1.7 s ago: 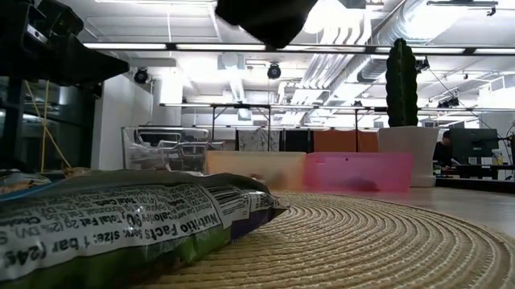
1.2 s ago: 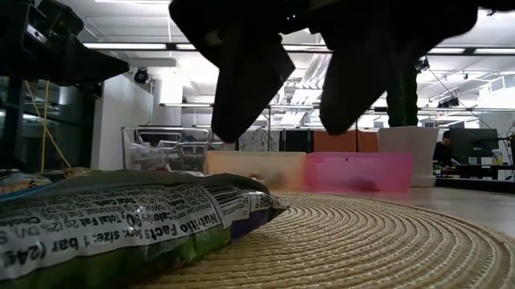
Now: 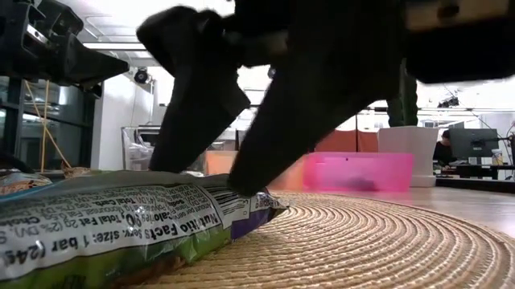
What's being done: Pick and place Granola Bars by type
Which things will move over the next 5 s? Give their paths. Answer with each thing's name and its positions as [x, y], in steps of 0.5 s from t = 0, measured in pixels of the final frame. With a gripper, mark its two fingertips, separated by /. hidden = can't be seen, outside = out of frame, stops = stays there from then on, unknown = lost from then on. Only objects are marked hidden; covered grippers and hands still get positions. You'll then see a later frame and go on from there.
green and purple granola bar: [133, 226] [130, 218] [127, 210] [125, 202] hidden hidden hidden hidden hidden [326, 86] [344, 165]
robot's right gripper: [241, 188]/[169, 172] [235, 259]/[175, 234] [228, 258]/[191, 242] [208, 216]/[186, 211] outside outside outside outside [317, 27]/[323, 27] [330, 101]/[336, 99] [339, 165]/[345, 164]

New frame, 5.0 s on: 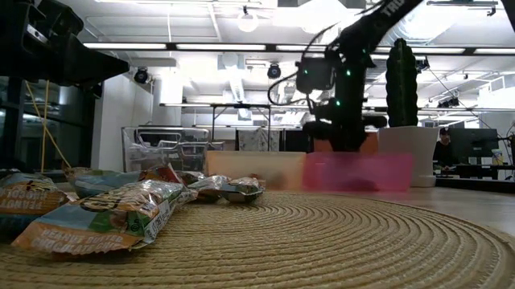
robot's right gripper: [339, 165]/[345, 164] [336, 164]/[345, 163] [288, 96]/[298, 105] [245, 19]/[253, 35] outside outside [123, 41]/[141, 63] [111, 109]/[138, 124] [112, 133]/[140, 140] [106, 154]/[134, 157] [100, 161]/[133, 163]

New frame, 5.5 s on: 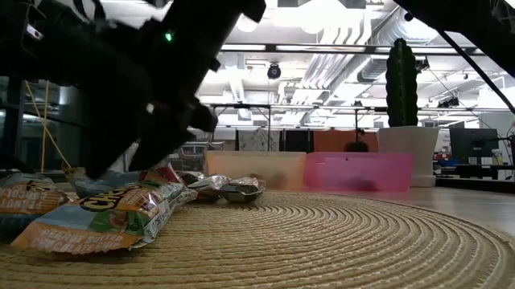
blue and red granola bar: [122, 182] [123, 182] [124, 180] [118, 162] hidden hidden hidden [250, 66] [253, 106] [254, 145] hidden
robot's right gripper: [95, 176]/[130, 175] [92, 200]/[127, 197] [103, 199]/[120, 198] [99, 178]/[107, 179] [56, 59]/[63, 66] outside outside [230, 23]/[233, 24] [246, 131]/[249, 132] [238, 149]/[244, 152] [233, 132]/[241, 137]

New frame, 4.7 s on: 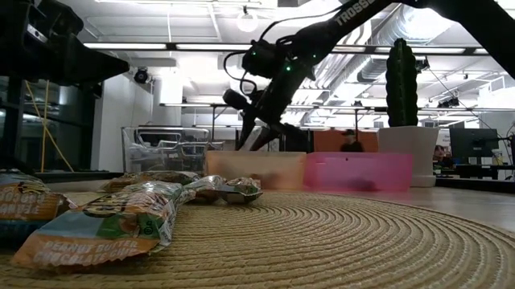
robot's right gripper: [238, 148]/[246, 152] [228, 96]/[234, 102] [208, 12]/[212, 20] [208, 16]/[212, 31] [178, 63]/[185, 77] [158, 109]/[166, 121] [157, 142]/[166, 151] [159, 166]/[167, 172] [160, 171]/[168, 171] [148, 182]/[159, 179] [147, 195]/[162, 186]

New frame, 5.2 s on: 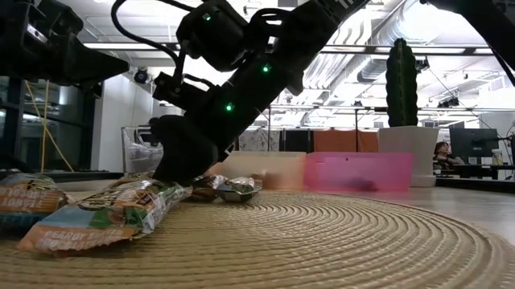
yellow and brown granola bar: [156, 184] [156, 184] [137, 157] [143, 48] hidden [192, 5] [201, 64] [198, 99] [202, 126] [195, 151] [191, 173]
robot's right gripper: [150, 194]/[164, 186] [149, 193]/[157, 189] [138, 160]/[141, 159] [130, 50]/[134, 52] outside outside/[177, 2] [194, 63]/[197, 66] [187, 98]/[189, 103] [196, 121]/[199, 124] [193, 121]/[196, 125] [190, 118]/[198, 128]

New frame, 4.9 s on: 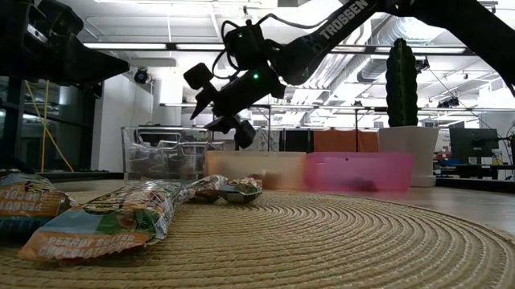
robot's right gripper: [190, 119]/[198, 128] [178, 85]/[185, 97] outside/[168, 12] outside outside [209, 32]/[227, 50] [168, 88]/[190, 107] [195, 106]/[217, 121] [216, 101]/[233, 107] [242, 144]/[273, 145] [235, 160]/[273, 161]

